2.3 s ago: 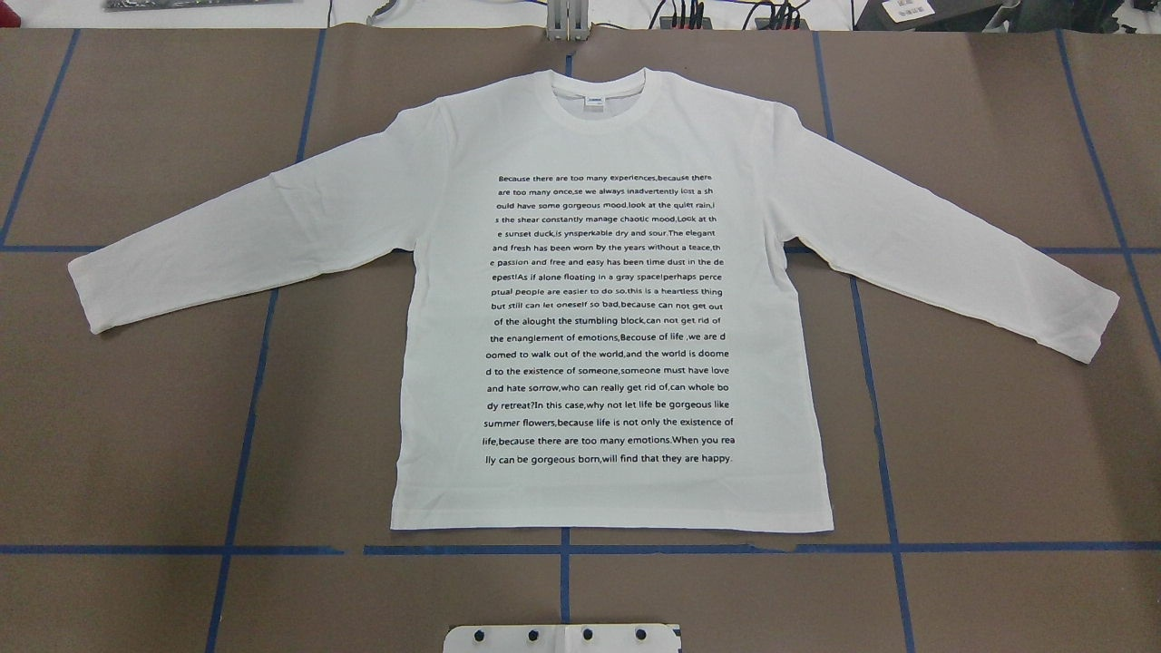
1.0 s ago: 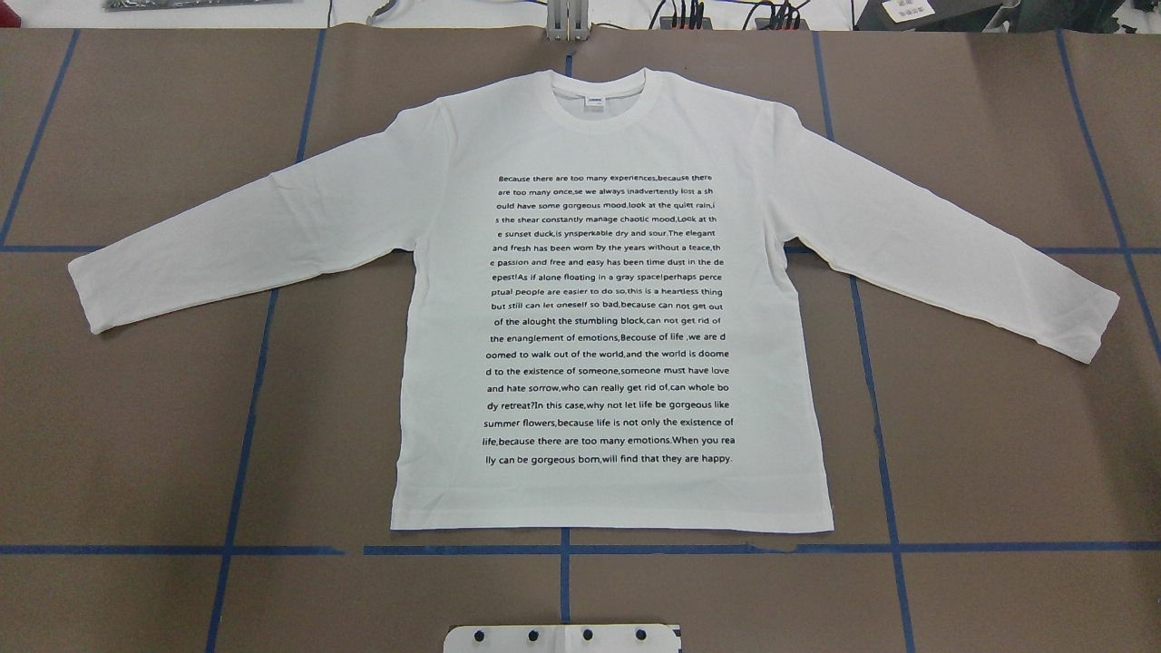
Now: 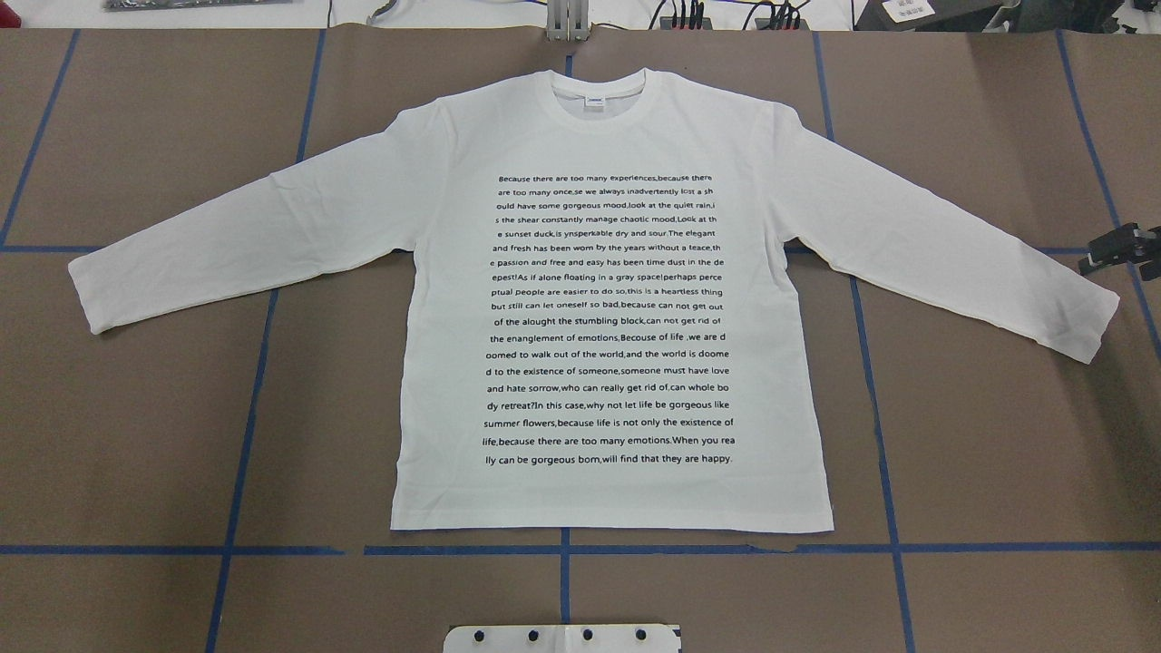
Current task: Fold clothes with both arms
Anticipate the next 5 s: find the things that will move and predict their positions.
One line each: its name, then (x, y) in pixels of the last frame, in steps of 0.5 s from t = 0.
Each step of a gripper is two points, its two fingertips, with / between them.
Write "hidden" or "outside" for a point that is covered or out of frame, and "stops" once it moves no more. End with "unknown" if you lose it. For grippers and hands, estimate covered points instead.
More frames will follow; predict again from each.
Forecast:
white long-sleeve shirt: (600, 288) (600, 288) (600, 288) (600, 288) (600, 288) (600, 288) (585, 287) (570, 291) (560, 294) stops
robot's right gripper: (1085, 271)/(1142, 276) (1081, 288)/(1139, 295) (1084, 300)/(1132, 306) (1094, 305)/(1117, 308) (1097, 295)/(1098, 295) (1041, 248)/(1042, 248) (821, 200)/(822, 200) (581, 203)/(582, 203) (469, 231)/(470, 232) (454, 224)/(455, 225) (428, 206)/(448, 214)

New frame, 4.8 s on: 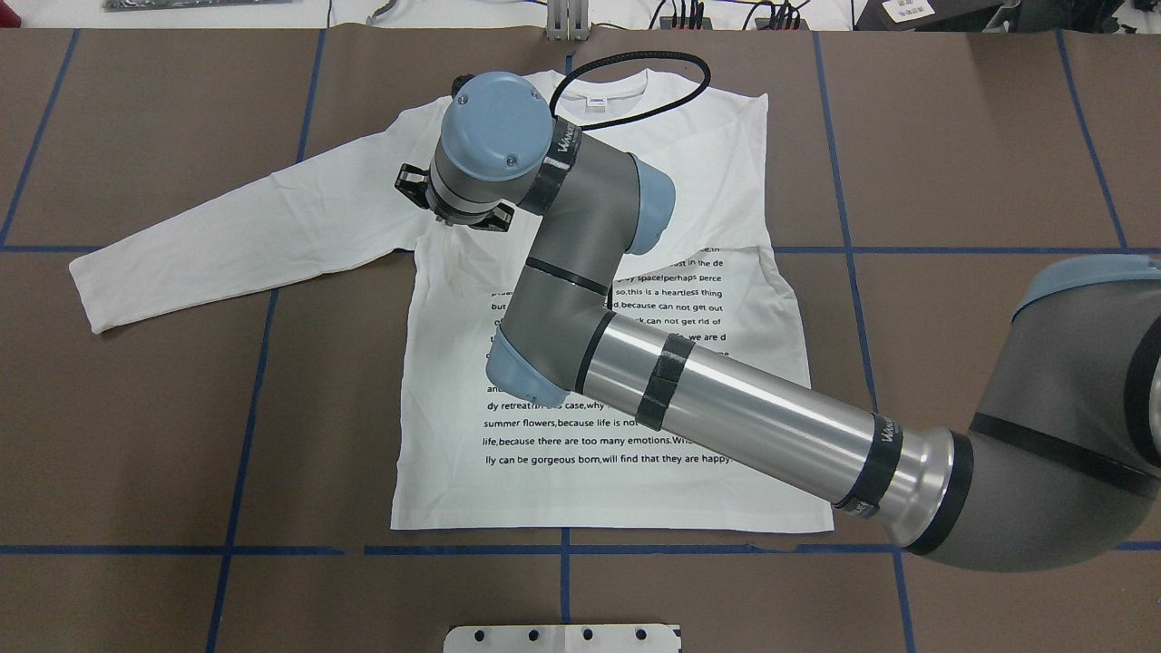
robot's left gripper: outside outside outside outside/(7, 265) (28, 259)/(81, 265) (55, 257)/(102, 263) (64, 259)/(103, 264) (67, 262)/(102, 267) (75, 267)/(92, 269) (95, 260)/(96, 260) (218, 236)/(218, 236)
robot's right gripper: (443, 215)/(450, 218) (410, 190)/(449, 208) (425, 189)/(472, 216) (616, 204)/(671, 237) (773, 218)/(830, 245) (789, 220)/(845, 248) (789, 219)/(846, 246) (788, 219)/(845, 246) (788, 218)/(845, 245) (791, 217)/(848, 244) (835, 210)/(894, 239)

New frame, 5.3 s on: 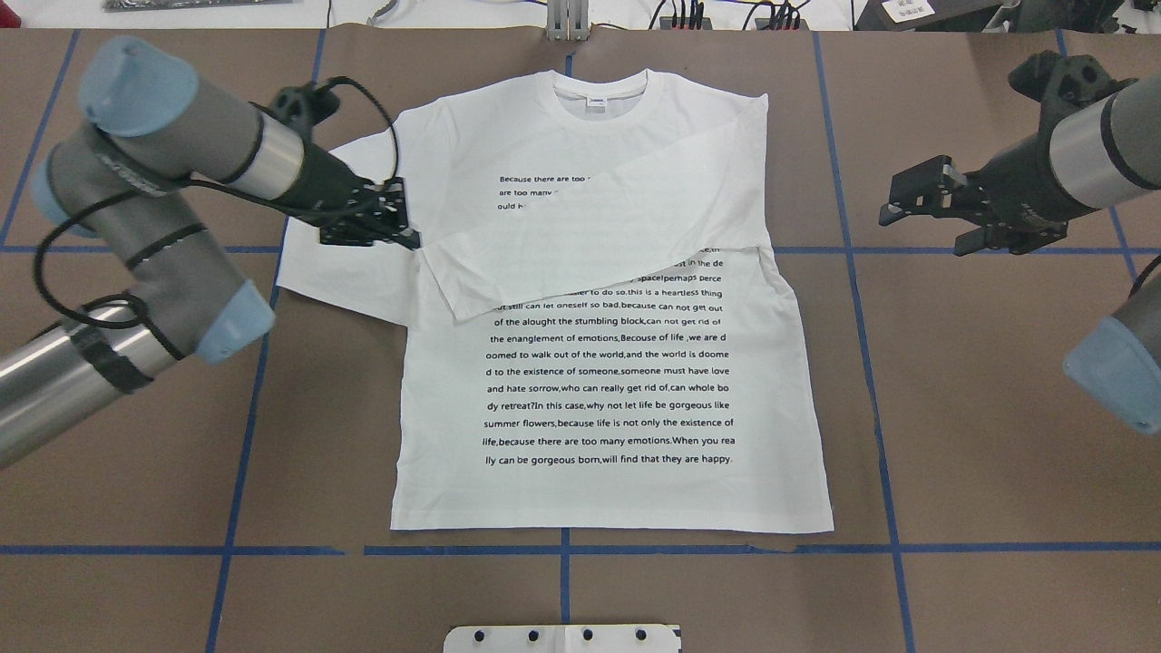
white long-sleeve shirt: (577, 299) (598, 307) stops
robot's left gripper: (411, 243)/(411, 242) (647, 227)/(647, 227) (752, 271)/(753, 271) (772, 273)/(772, 272) (774, 255)/(774, 254) (787, 259)/(801, 250) (728, 277)/(780, 250) (511, 287)/(566, 279) (344, 283)/(398, 282) (234, 283)/(286, 284) (220, 285)/(274, 285)
robot's right gripper: (880, 218)/(949, 246) (961, 235)/(1034, 252) (1016, 239)/(1090, 251) (1022, 242)/(1097, 254) (1021, 240)/(1095, 252) (1020, 240)/(1094, 252) (1003, 251)/(1075, 267) (940, 286)/(1012, 311) (836, 371)/(905, 408) (790, 455)/(848, 499) (800, 488)/(852, 529)

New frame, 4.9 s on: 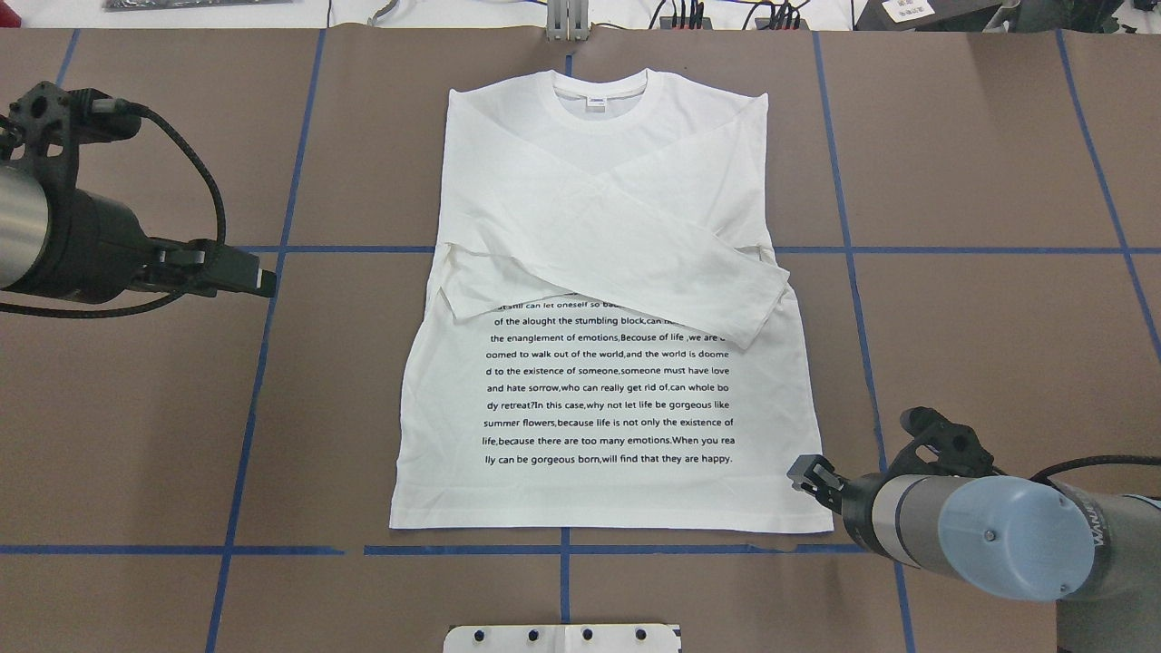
robot's left gripper: (220, 285)/(274, 286) (220, 285)/(275, 284) (218, 283)/(273, 283) (216, 282)/(272, 283) (212, 285)/(267, 285) (210, 286)/(268, 287) (205, 288)/(264, 288) (203, 290)/(262, 290) (210, 298)/(269, 295) (294, 407)/(352, 390) (368, 487)/(422, 467)
robot's right gripper: (798, 482)/(851, 524) (805, 506)/(853, 543) (804, 518)/(851, 552) (806, 526)/(844, 553) (813, 542)/(816, 544) (816, 529)/(817, 530) (794, 511)/(836, 544) (802, 510)/(838, 538) (818, 523)/(821, 525) (815, 520)/(817, 522) (817, 510)/(819, 511)

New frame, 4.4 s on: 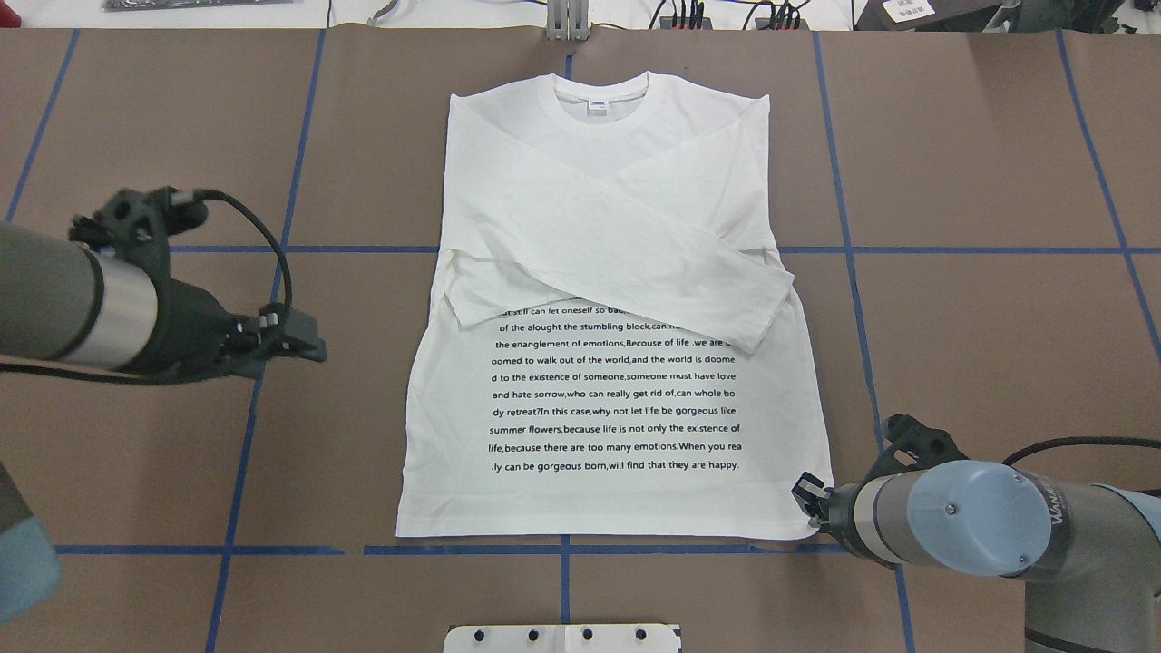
white long-sleeve shirt: (610, 317) (610, 317) (610, 317) (610, 317) (610, 317) (610, 317) (610, 317) (607, 323) (596, 353) (594, 347) (595, 300)
robot's left gripper: (265, 367)/(323, 352) (361, 482)/(416, 462) (372, 492)/(422, 473) (379, 519)/(427, 499) (391, 548)/(433, 529) (391, 542)/(424, 527) (408, 527)/(408, 527) (405, 528)/(405, 528) (380, 576)/(380, 575) (393, 529)/(393, 529) (397, 357)/(398, 356)
robot's right gripper: (816, 521)/(818, 523) (816, 512)/(818, 514) (818, 508)/(820, 510) (818, 508)/(820, 510) (818, 508)/(820, 510) (818, 507)/(821, 509) (818, 507)/(821, 509) (816, 508)/(819, 510) (799, 552)/(802, 554) (808, 523)/(810, 525) (803, 368)/(805, 370)

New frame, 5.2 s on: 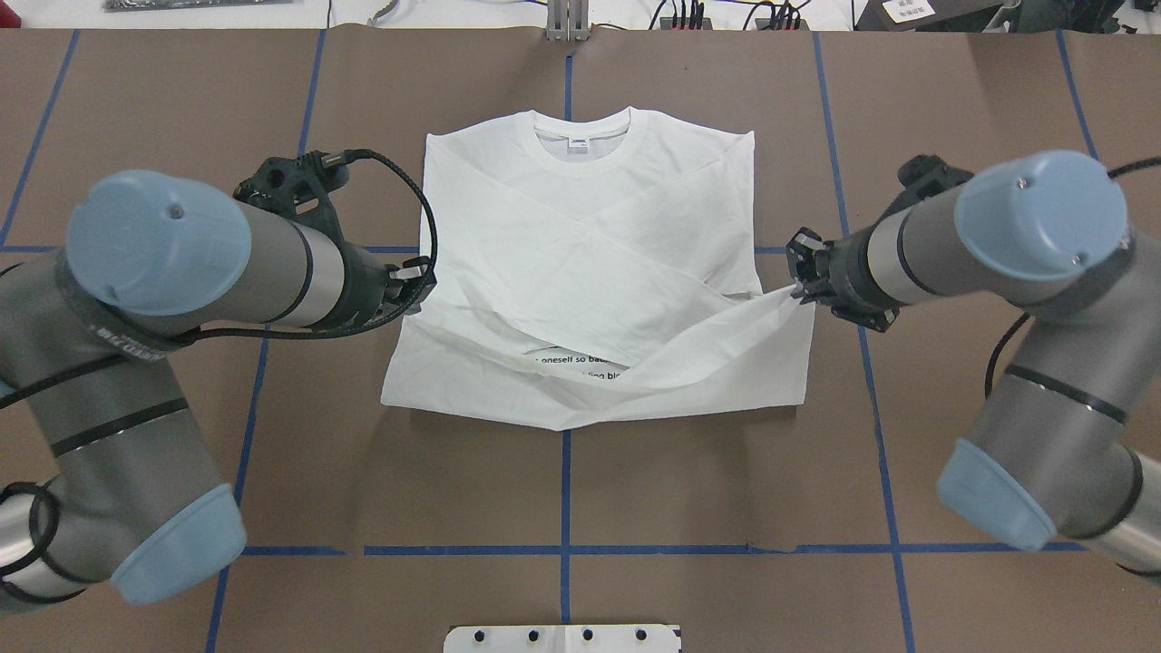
white long-sleeve shirt: (593, 276) (598, 249) (594, 238) (592, 232) stops
robot's left gripper: (413, 307)/(414, 307) (434, 197)/(434, 197) (420, 143)/(420, 143) (423, 124)/(423, 124) (422, 124)/(422, 124) (413, 126)/(414, 126) (400, 135)/(401, 135) (371, 140)/(393, 129) (360, 139)/(382, 129) (356, 139)/(380, 128) (349, 142)/(374, 130)
robot's right gripper: (799, 300)/(801, 301) (801, 196)/(803, 197) (783, 163)/(785, 164) (773, 154)/(775, 155) (763, 150)/(765, 151) (762, 148)/(764, 149) (759, 144)/(766, 149) (735, 125)/(776, 153) (751, 219)/(792, 255) (752, 285)/(793, 325) (748, 297)/(782, 330)

